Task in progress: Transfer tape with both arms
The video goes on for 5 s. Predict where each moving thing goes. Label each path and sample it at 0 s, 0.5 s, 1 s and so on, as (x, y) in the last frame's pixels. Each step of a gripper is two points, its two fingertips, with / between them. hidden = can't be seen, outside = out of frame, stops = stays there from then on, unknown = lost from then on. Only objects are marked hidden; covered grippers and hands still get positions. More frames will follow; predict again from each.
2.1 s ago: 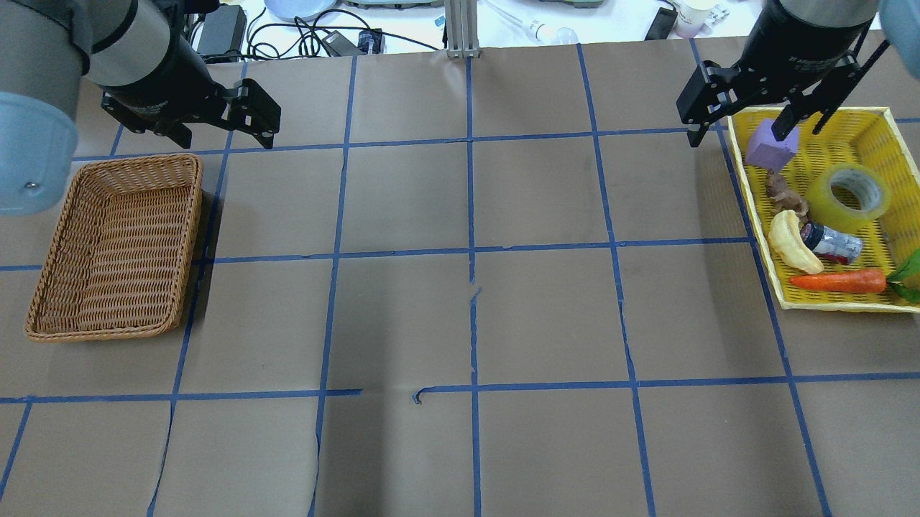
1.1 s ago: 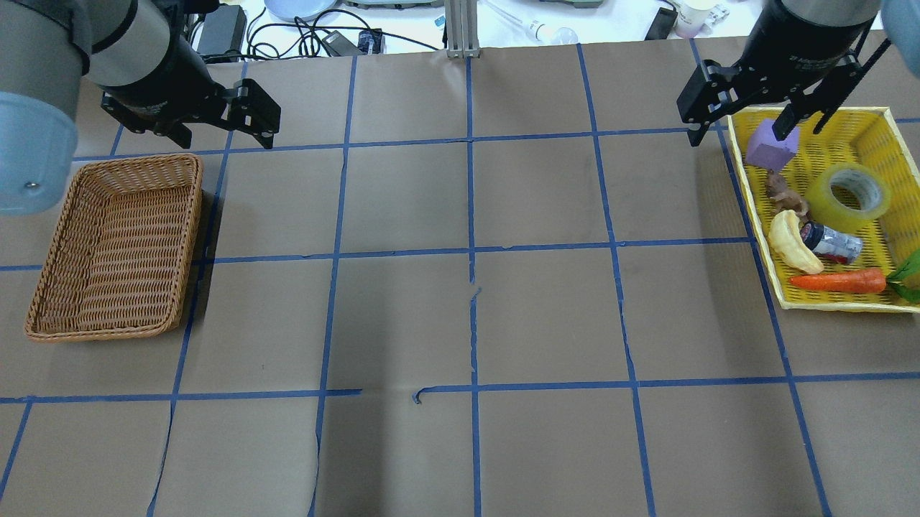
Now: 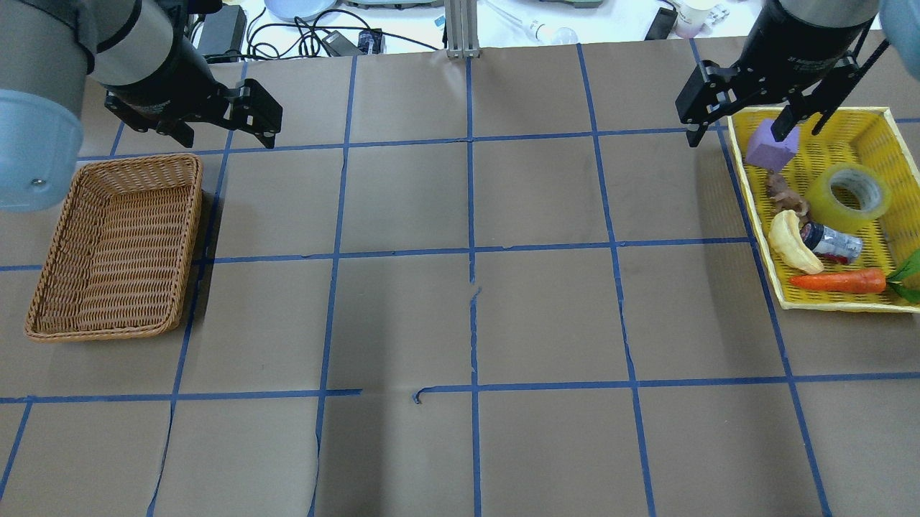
robot's left gripper: (194, 140)/(269, 140) (195, 139)/(269, 139) (193, 139)/(268, 140) (192, 176)/(267, 175) stops
robot's right gripper: (694, 140)/(773, 135) (694, 139)/(773, 135) (694, 139)/(773, 135) (694, 140)/(773, 135) (698, 132)/(778, 126) (701, 106)/(779, 100) (775, 124)/(841, 118) (823, 184)/(876, 168) (824, 203)/(866, 179) (822, 207)/(854, 183) (832, 201)/(841, 194)

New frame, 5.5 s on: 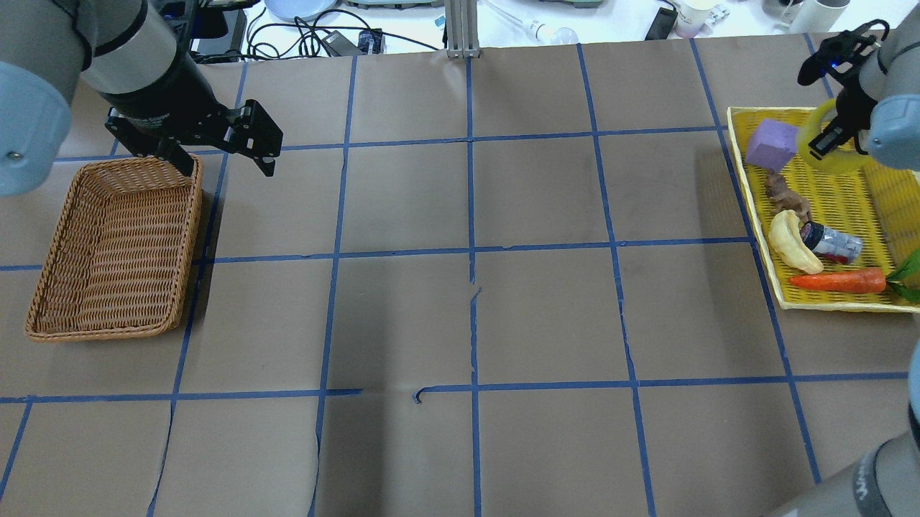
yellow tape roll: (838, 138) (711, 158) (584, 178) (495, 266) hidden hidden (476, 337) stops
robot's left gripper: (194, 170)/(268, 169) (194, 170)/(269, 170) (194, 170)/(269, 170) (194, 170)/(269, 169) (194, 170)/(269, 169) (192, 167)/(267, 166) (189, 166)/(264, 163) (272, 181)/(341, 178) (374, 264)/(437, 265) (400, 306)/(456, 306) (408, 332)/(461, 332)
robot's right gripper: (820, 151)/(830, 143) (710, 101)/(722, 94) (557, 153)/(570, 151) (460, 258)/(472, 258) (442, 329)/(455, 329) (439, 326)/(470, 323) (507, 251)/(564, 242) (594, 171)/(661, 160) (587, 117)/(658, 106) (615, 112)/(692, 100) (624, 110)/(701, 99)

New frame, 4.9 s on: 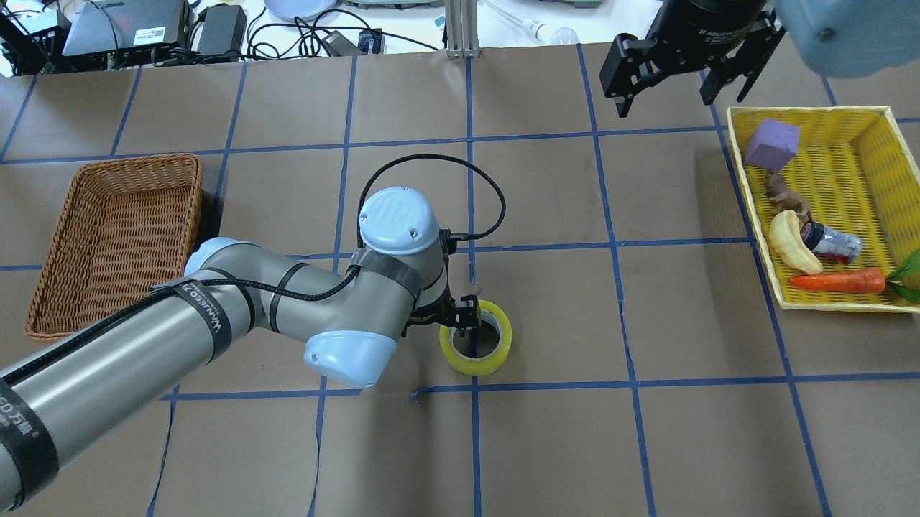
yellow tape roll: (476, 337) (476, 337) (479, 325) (443, 285) (359, 220) (215, 206) (149, 207) (131, 209) (131, 230) (137, 241) (137, 241)
robot's left gripper: (406, 328)/(460, 328) (424, 342)/(468, 339) (443, 338)/(455, 337) (426, 289)/(439, 288) (323, 222)/(336, 220) (180, 209)/(193, 206) (105, 211)/(117, 210) (93, 205)/(105, 205) (97, 228)/(107, 228) (78, 212)/(114, 214) (103, 148)/(157, 153)

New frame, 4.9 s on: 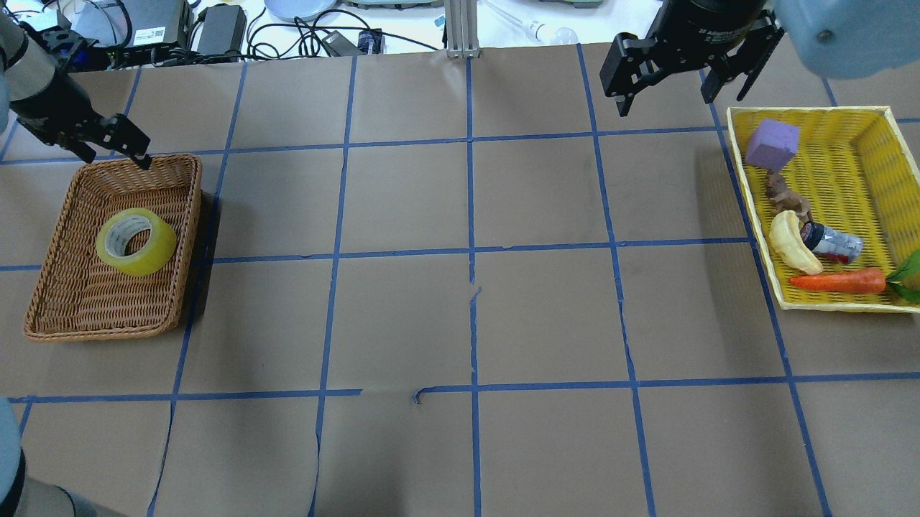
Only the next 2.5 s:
robot's left gripper: (93, 158)/(146, 163) (177, 127)/(240, 128) (227, 139)/(297, 138) (218, 155)/(293, 155) stops

